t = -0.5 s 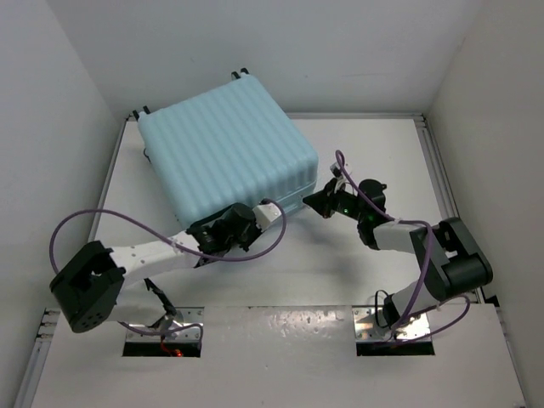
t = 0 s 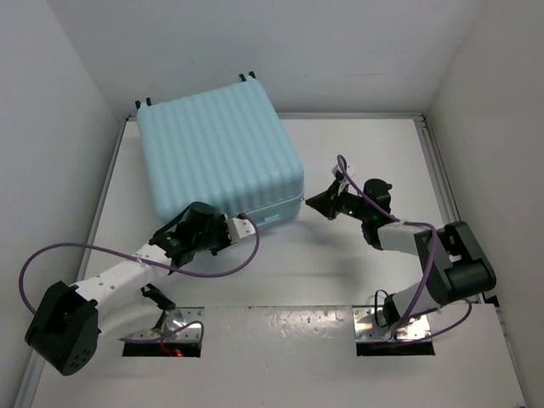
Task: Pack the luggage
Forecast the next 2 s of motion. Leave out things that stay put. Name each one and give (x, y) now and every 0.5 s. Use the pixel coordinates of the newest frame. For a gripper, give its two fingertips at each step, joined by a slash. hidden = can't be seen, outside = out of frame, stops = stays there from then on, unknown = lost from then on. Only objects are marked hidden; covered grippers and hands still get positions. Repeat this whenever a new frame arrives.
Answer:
light blue ribbed suitcase: (220, 158) (213, 142) stops
robot's left gripper: (232, 234)/(233, 237) (226, 218)/(227, 221) (227, 214)/(228, 216) (227, 212)/(228, 214) (231, 190)/(243, 210)
robot's right gripper: (308, 201)/(308, 201) (301, 179)/(301, 179) (305, 162)/(305, 162) (309, 141)/(309, 141) (338, 140)/(347, 136)

